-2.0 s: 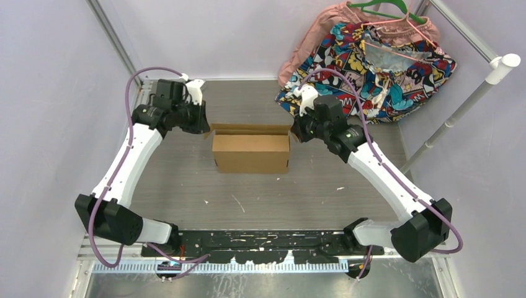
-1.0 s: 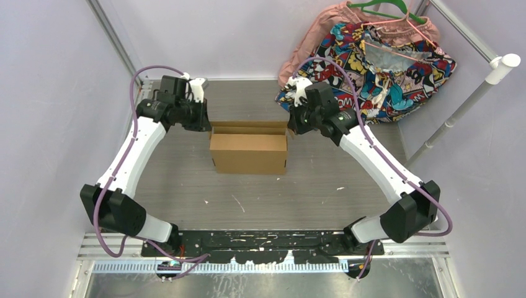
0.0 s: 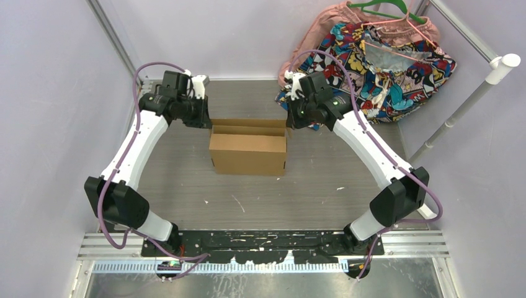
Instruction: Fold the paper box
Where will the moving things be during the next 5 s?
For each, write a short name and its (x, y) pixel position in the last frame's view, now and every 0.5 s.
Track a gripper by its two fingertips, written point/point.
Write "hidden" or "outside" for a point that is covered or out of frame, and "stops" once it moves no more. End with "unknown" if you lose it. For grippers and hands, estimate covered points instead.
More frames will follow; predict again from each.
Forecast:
robot's left gripper: (211, 126)/(212, 126) (209, 126)/(211, 126) (207, 124)/(212, 125) (204, 123)/(210, 123) (203, 121)/(205, 121) (200, 118)/(203, 118) (217, 142)/(218, 142) (229, 160)/(231, 160) (232, 157)/(233, 157) (234, 152)/(235, 152) (236, 150)/(237, 150)

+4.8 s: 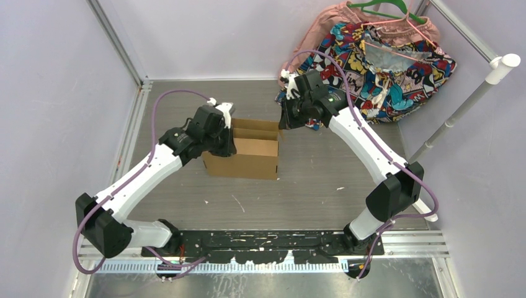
robot's right gripper: (280, 127)/(280, 127) (277, 128)/(277, 128) (276, 128)/(276, 128) (274, 127)/(274, 127) (272, 127)/(272, 127) (272, 127)/(272, 127) (272, 129)/(273, 129) (273, 129)/(273, 129) (273, 130)/(273, 130) (273, 131)/(273, 131) (273, 136)/(276, 135)

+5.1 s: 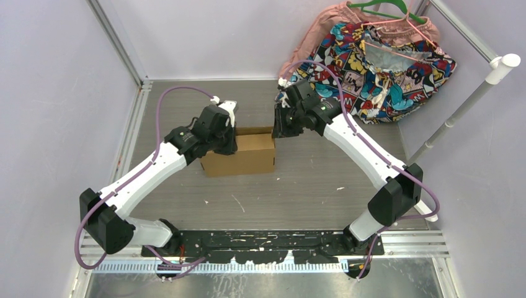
robot's left gripper: (236, 148)/(237, 148) (236, 148)/(237, 148) (236, 148)/(237, 148) (236, 148)/(237, 148) (236, 148)/(237, 148) (236, 148)/(237, 148) (236, 148)/(237, 148) (235, 148)/(237, 148) (233, 149)/(236, 149) (219, 149)/(226, 151) (195, 140)/(209, 141)
robot's right gripper: (273, 136)/(278, 136) (273, 134)/(285, 133) (270, 141)/(277, 139) (252, 149)/(258, 146) (252, 142)/(255, 141) (249, 146)/(253, 145) stops

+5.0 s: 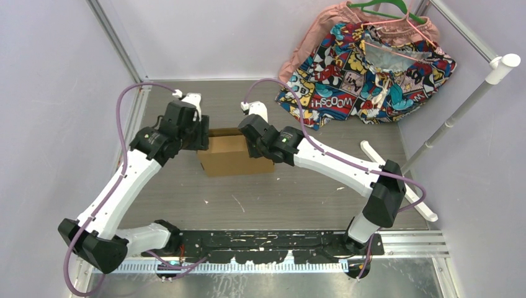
robot's left gripper: (193, 139)/(208, 140) (181, 133)/(195, 135) (180, 136)/(193, 137) (186, 133)/(195, 134) (188, 133)/(193, 133) (189, 133)/(193, 133) stops

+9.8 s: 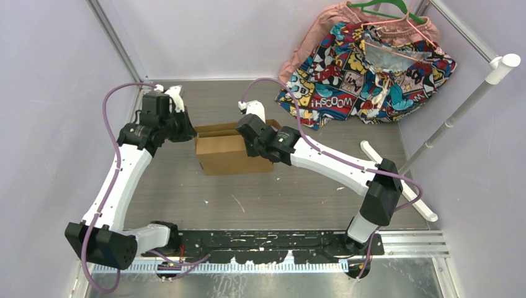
robot's left gripper: (196, 133)/(196, 133) (194, 135)/(195, 135) (192, 140)/(193, 140) (191, 141)/(191, 141) stops

